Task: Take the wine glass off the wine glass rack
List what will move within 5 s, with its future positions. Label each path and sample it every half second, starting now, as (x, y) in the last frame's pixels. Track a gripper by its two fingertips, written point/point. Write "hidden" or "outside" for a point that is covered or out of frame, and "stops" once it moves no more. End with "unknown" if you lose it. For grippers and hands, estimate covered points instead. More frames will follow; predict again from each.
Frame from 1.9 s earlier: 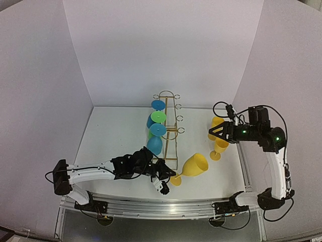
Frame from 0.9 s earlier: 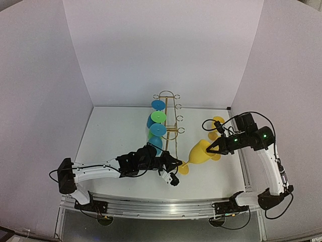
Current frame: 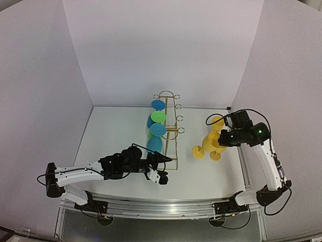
yellow plastic wine glass: (209, 144) (213, 165) (223, 169) (224, 172) stops
left gripper: (173, 159)/(168, 173) (163, 158)/(160, 173) (159, 155)/(158, 171) (158, 155)/(157, 170) (158, 155)/(157, 170) (157, 155)/(156, 170) (142, 136)/(147, 150) (145, 124)/(147, 129) (153, 125)/(152, 127) stops
right gripper: (218, 140)/(218, 142) (218, 159)/(218, 161) (225, 163)/(226, 165) (227, 166)/(228, 168) (226, 167)/(228, 170) (226, 156)/(229, 159) (222, 131)/(225, 134) (214, 121)/(215, 124) (206, 118)/(207, 120) (203, 117)/(204, 119) (203, 117)/(204, 119)

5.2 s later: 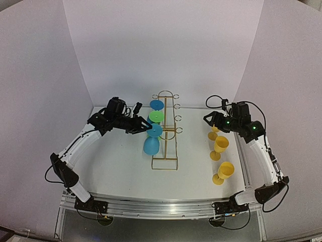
blue plastic wine glass: (152, 140) (150, 139) (145, 137) (134, 134) (121, 135) (126, 146) (129, 152) (130, 150) (132, 147) (130, 148) (126, 149)
left gripper: (152, 127)/(152, 128) (150, 126)/(149, 128) (146, 126)/(145, 128) (136, 128)/(136, 130) (122, 145)/(122, 147) (121, 163)/(121, 165) (123, 166)/(123, 168) (123, 163)/(123, 168) (118, 153)/(120, 165) (114, 140)/(121, 151) (123, 145)/(124, 148)
right gripper: (203, 117)/(204, 119) (203, 117)/(204, 119) (204, 116)/(205, 118) (203, 114)/(204, 116) (188, 109)/(189, 112) (153, 120)/(154, 123) (130, 140)/(131, 142) (136, 140)/(136, 142) (138, 138)/(138, 141) (132, 144)/(133, 146) (128, 146)/(129, 149)

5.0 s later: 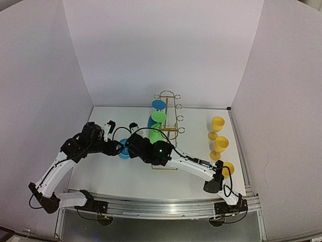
blue plastic wine glass: (126, 148) (126, 155) (111, 142) (97, 131) stops
left gripper: (123, 145)/(124, 148) (120, 147)/(121, 152) (106, 135)/(106, 139) (94, 124)/(93, 128) (94, 124)/(93, 128) (95, 123)/(93, 128) (95, 115)/(94, 120) (119, 107)/(119, 110) (146, 108)/(146, 110) (154, 111)/(153, 113) (155, 113)/(155, 115)
right gripper: (128, 146)/(129, 149) (124, 148)/(126, 156) (125, 142)/(129, 152) (127, 136)/(132, 149) (128, 138)/(133, 150) (127, 138)/(133, 150) (130, 136)/(136, 149) (155, 115)/(158, 127) (162, 109)/(164, 119) (159, 113)/(162, 121) (158, 115)/(160, 122)

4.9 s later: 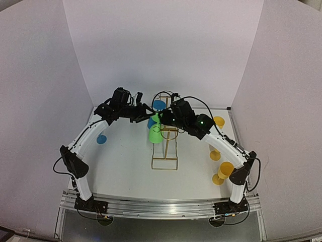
green plastic wine glass: (156, 128) (156, 128) (154, 128) (152, 127) (150, 127) (149, 128) (143, 127) (125, 126) (120, 132) (125, 140) (127, 142)
left gripper: (155, 112)/(155, 114) (155, 113)/(154, 115) (154, 113)/(153, 115) (153, 113)/(152, 115) (150, 113)/(150, 114) (148, 112)/(147, 114) (142, 113)/(141, 114) (129, 127)/(128, 129) (123, 147)/(122, 148) (123, 157)/(122, 159) (123, 157)/(123, 159)
right gripper: (158, 114)/(160, 122) (157, 116)/(159, 122) (156, 117)/(158, 123) (156, 117)/(158, 123) (157, 116)/(159, 123) (158, 115)/(161, 122) (159, 114)/(162, 122) (158, 114)/(161, 121) (144, 121)/(147, 127) (132, 130)/(133, 132) (134, 132)/(135, 134)

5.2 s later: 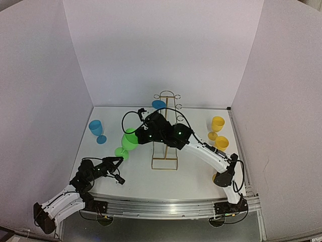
green plastic wine glass: (128, 143) (130, 143) (129, 145) (128, 145) (124, 146) (119, 143) (118, 135) (117, 134) stops
left gripper: (123, 157)/(123, 160) (111, 140)/(116, 153) (122, 139)/(123, 142) (123, 140)/(123, 143) (119, 141)/(118, 144) (115, 137)/(113, 140) (115, 129)/(114, 131) (114, 127)/(112, 130) (113, 124)/(112, 128) (116, 119)/(114, 124) (120, 109)/(120, 112)
right gripper: (135, 132)/(135, 134) (134, 137)/(135, 140) (129, 141)/(130, 143) (127, 142)/(128, 147) (126, 141)/(128, 151) (128, 138)/(131, 150) (133, 131)/(136, 147) (133, 132)/(137, 148) (134, 132)/(138, 148) (142, 123)/(145, 137) (158, 104)/(160, 115)

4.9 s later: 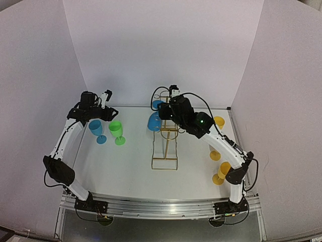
blue plastic wine glass: (156, 116) (156, 116) (156, 116) (155, 116) (153, 116) (152, 116) (151, 114) (150, 111) (151, 111) (152, 112) (148, 110)
left gripper: (118, 111)/(118, 113) (133, 97)/(133, 99) (146, 101)/(146, 103) (152, 102)/(152, 104) (152, 101)/(151, 103) (152, 102)/(151, 103) (152, 102)/(151, 104) (153, 102)/(152, 103) (153, 103)/(153, 104) (152, 103)/(152, 104) (147, 101)/(147, 102)
right gripper: (157, 105)/(159, 116) (162, 99)/(163, 109) (160, 102)/(161, 110) (158, 104)/(159, 112) (157, 104)/(158, 112) (156, 104)/(158, 112) (155, 104)/(157, 112) (155, 104)/(157, 112) (155, 105)/(157, 112) (155, 105)/(157, 113) (156, 106)/(158, 114)

